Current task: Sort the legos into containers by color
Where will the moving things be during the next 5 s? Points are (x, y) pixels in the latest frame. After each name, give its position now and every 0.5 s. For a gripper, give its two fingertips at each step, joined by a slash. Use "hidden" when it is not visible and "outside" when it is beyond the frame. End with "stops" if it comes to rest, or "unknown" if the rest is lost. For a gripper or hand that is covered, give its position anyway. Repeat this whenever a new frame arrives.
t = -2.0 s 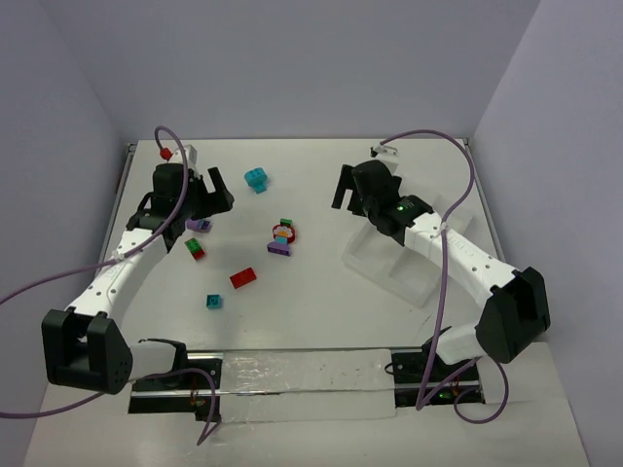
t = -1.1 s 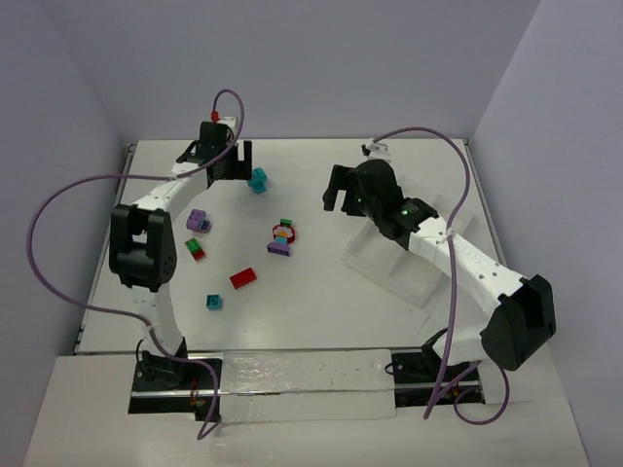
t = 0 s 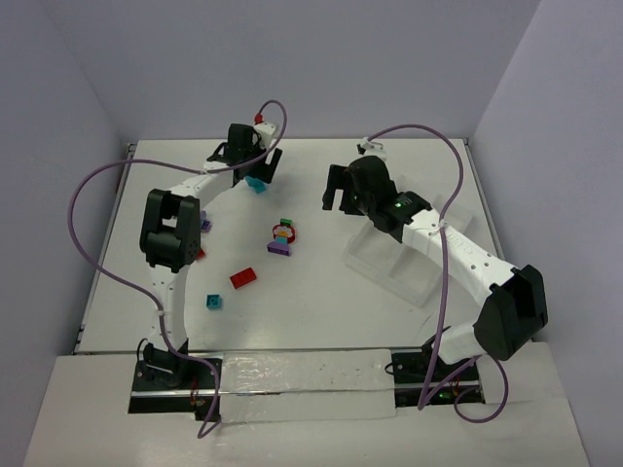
teal rounded lego: (255, 176) hidden hidden hidden hidden hidden (285, 185) (285, 185) (284, 186) (284, 185) (273, 172)
teal rectangular lego: (259, 186) (259, 186) hidden (277, 184) (280, 186) (285, 190) (289, 194) (290, 196) (289, 197) (294, 200) (321, 197)
robot's left gripper: (250, 163)/(273, 174) (247, 172)/(265, 180) (257, 175)/(274, 183) (262, 179)/(274, 184) (270, 167)/(279, 168) (283, 167)/(291, 165) (278, 188)/(285, 186) (278, 195)/(285, 192) (278, 194)/(285, 191) (279, 195)/(287, 192) (263, 178)/(270, 174)
robot's right gripper: (325, 198)/(357, 201) (324, 198)/(356, 202) (323, 200)/(355, 205) (319, 203)/(351, 207) (316, 204)/(348, 206) (315, 216)/(341, 197) (297, 211)/(320, 187) (288, 201)/(305, 183) (289, 201)/(297, 191) (293, 203)/(302, 194) (311, 202)/(322, 195)

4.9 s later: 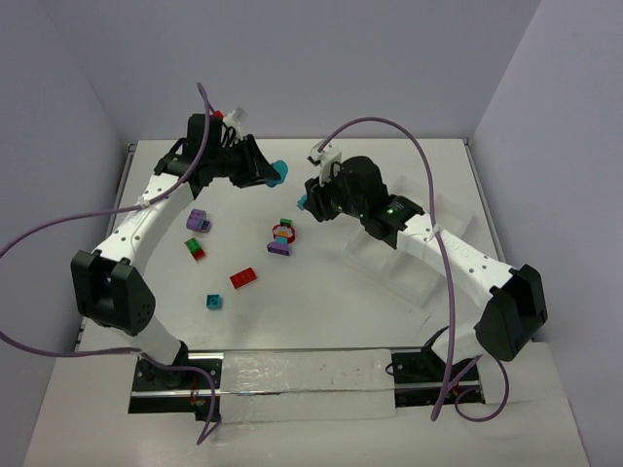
teal rounded lego: (276, 173) (265, 170) (302, 177) (324, 172) (351, 162) (386, 170) (407, 168) (411, 191) (413, 206) stops
teal rectangular lego: (306, 200) (363, 186) hidden (406, 197) (402, 197) stops
robot's left gripper: (271, 179)/(279, 176) (260, 176)/(268, 172) (299, 184)/(308, 183) (318, 176)/(326, 175) (340, 165)/(348, 164) (388, 183)/(394, 182) (401, 175)/(406, 173) (398, 181)/(410, 178) (394, 179)/(411, 176) (279, 143)/(303, 135) (190, 193)/(215, 178)
robot's right gripper: (304, 204)/(314, 196) (356, 187)/(369, 186) (403, 188)/(415, 192) (401, 189)/(418, 195) (400, 175)/(426, 184) (426, 162)/(453, 177) (426, 175)/(453, 190) (424, 178)/(450, 192) (420, 179)/(446, 193) (363, 188)/(390, 193) (287, 234)/(311, 231)

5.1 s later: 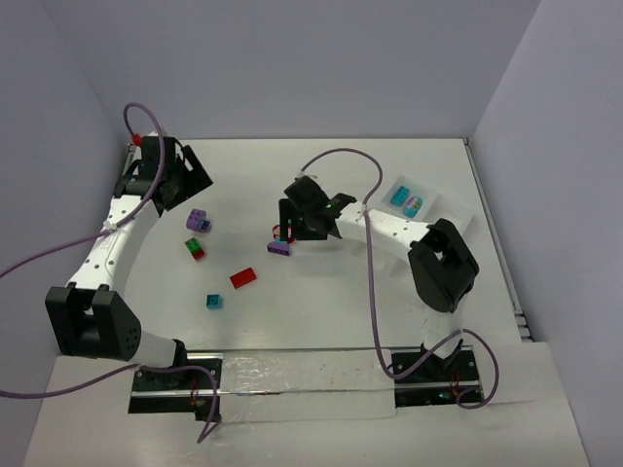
red rounded flower lego: (284, 233) (284, 233) (284, 233) (284, 233) (283, 233) (283, 232) (283, 230) (278, 212) (276, 201) stops
small teal square lego: (281, 240) (281, 240) (281, 240) (281, 240) (281, 240) (281, 239) (282, 238) (277, 221) (275, 211) stops
purple sloped lego: (278, 249) (278, 249) (278, 249) (278, 249) (279, 249) (279, 247) (280, 246) (275, 230) (273, 220) stops
robot's left gripper: (184, 197)/(209, 182) (185, 199)/(210, 185) (185, 202)/(211, 189) (185, 203)/(211, 190) (184, 204)/(211, 191) (185, 205)/(212, 193) (215, 215)/(237, 204) (246, 223)/(259, 212) (256, 215)/(268, 207) (266, 207)/(275, 200) (273, 202)/(278, 198)
robot's right gripper: (282, 238)/(307, 237) (272, 225)/(296, 226) (277, 218)/(300, 220) (279, 224)/(296, 225) (278, 222)/(297, 224) (282, 219)/(293, 221) (282, 221)/(293, 222) (277, 197)/(289, 199) (274, 187)/(286, 190) (272, 188)/(284, 191) (277, 185)/(289, 188)

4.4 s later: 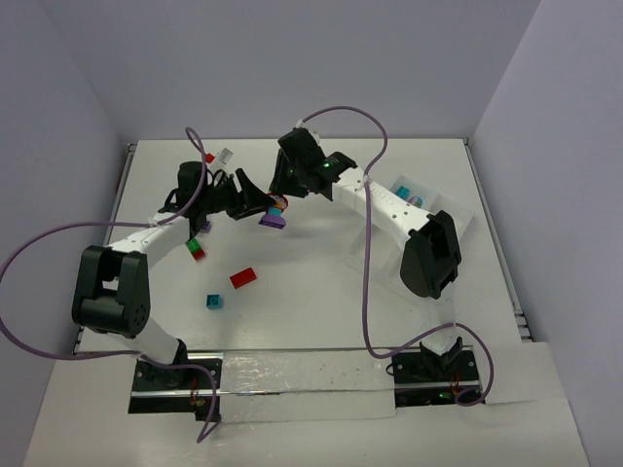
red rounded flower lego: (275, 202) (275, 200) (275, 197) (274, 194) (274, 191) (273, 188) (274, 171) (277, 167) (279, 164) stops
small teal square lego: (274, 212) (274, 210) (273, 207) (273, 205) (272, 202) (271, 199) (272, 182) (274, 179) stops
purple sloped lego: (273, 222) (271, 219) (270, 216) (269, 213) (268, 209) (267, 207) (268, 191) (271, 188) stops
robot's left gripper: (265, 207)/(275, 200) (273, 202)/(277, 198) (272, 207)/(277, 203) (268, 197)/(274, 194) (268, 194)/(274, 190) (265, 194)/(272, 191) (267, 172)/(273, 168) (277, 171)/(281, 166) (276, 166)/(278, 161) stops
robot's right gripper: (272, 188)/(284, 191) (277, 185)/(288, 188) (345, 169)/(356, 174) (447, 192)/(457, 200) (448, 199)/(459, 207) (442, 192)/(460, 206) (317, 183)/(336, 184) (280, 180)/(294, 181) (279, 183)/(292, 188) (269, 178)/(275, 184) (271, 178)/(272, 181)

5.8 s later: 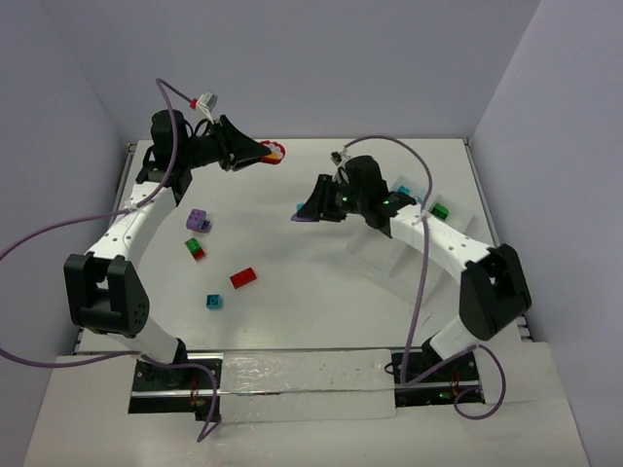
red rounded flower lego: (272, 152) (312, 183) (353, 214) (380, 235) (385, 239) stops
small teal square lego: (303, 209) hidden hidden hidden (365, 180) (308, 186) (302, 191) (302, 196) (302, 198) (306, 209) (313, 216)
purple sloped lego: (305, 217) hidden hidden hidden (364, 190) (308, 196) (303, 201) (302, 206) (302, 208) (308, 218) (316, 225)
robot's left gripper: (266, 154)/(269, 150) (330, 201)/(337, 199) (370, 216)/(378, 216) (358, 217)/(382, 217) (269, 171)/(279, 163) (281, 186)/(283, 180) (290, 189)/(291, 185) (299, 196)/(299, 195) (298, 197)/(298, 196) (295, 191)/(295, 190) (287, 184)/(287, 184)
robot's right gripper: (301, 212)/(310, 214) (434, 168)/(446, 175) (438, 180)/(451, 187) (431, 181)/(444, 188) (342, 187)/(351, 188) (303, 189)/(309, 189) (297, 199)/(301, 199) (295, 204)/(300, 203) (295, 206)/(300, 205) (301, 213)/(307, 210) (310, 224)/(318, 222)

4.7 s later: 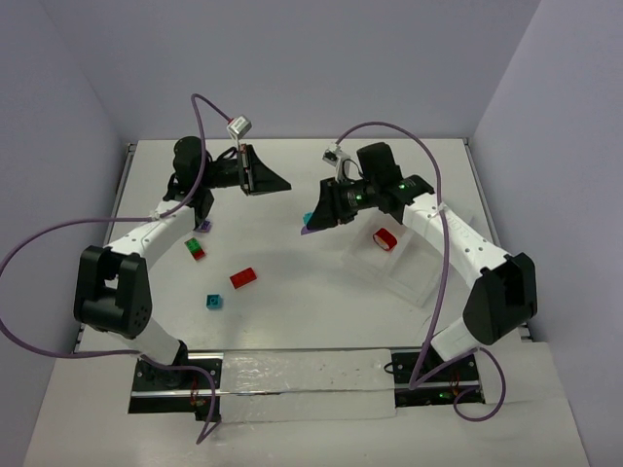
purple sloped lego: (313, 228) (317, 222) (309, 237) (300, 252) (299, 253) (298, 253) (295, 252) (294, 252) (295, 243) (296, 204) (286, 197)
robot's left gripper: (291, 185)/(291, 185) (275, 184)/(275, 184) (250, 196)/(250, 196) (246, 198)/(246, 198) (247, 198)/(247, 198) (248, 199)/(248, 199) (249, 201)/(249, 201) (249, 201)/(249, 201) (249, 201)/(249, 201) (223, 195)/(232, 189) (251, 185)/(252, 180)
robot's right gripper: (308, 226)/(315, 223) (311, 220)/(321, 220) (291, 235)/(302, 234) (285, 240)/(305, 236) (277, 241)/(300, 235) (283, 253)/(305, 244) (286, 251)/(302, 244) (283, 249)/(299, 241) (287, 249)/(297, 244) (294, 196)/(302, 196) (285, 185)/(286, 187)

